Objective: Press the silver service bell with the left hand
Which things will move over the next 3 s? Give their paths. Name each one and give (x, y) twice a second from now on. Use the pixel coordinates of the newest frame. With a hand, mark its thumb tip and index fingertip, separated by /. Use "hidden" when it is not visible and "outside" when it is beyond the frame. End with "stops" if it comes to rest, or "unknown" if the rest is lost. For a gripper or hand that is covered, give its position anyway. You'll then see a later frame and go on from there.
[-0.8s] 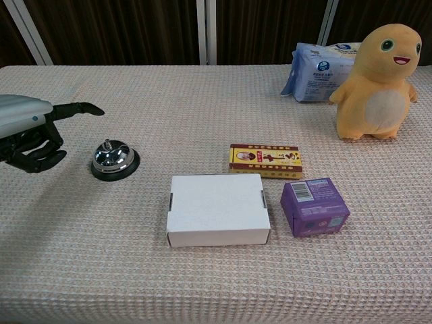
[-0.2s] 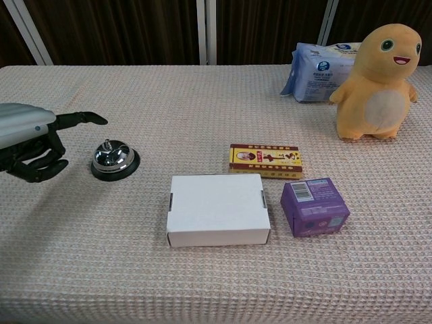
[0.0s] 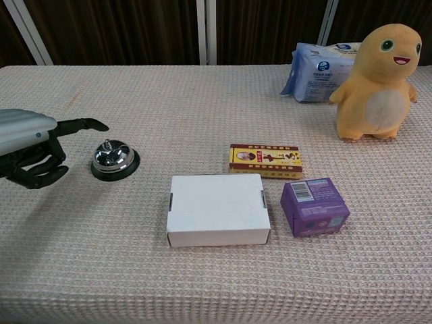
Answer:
left robot hand: (67, 169)/(107, 129) (67, 178)/(108, 140) (67, 180)/(109, 141) (67, 176)/(109, 137) (68, 172)/(109, 133) (52, 169)/(90, 110) (29, 167)/(64, 80)

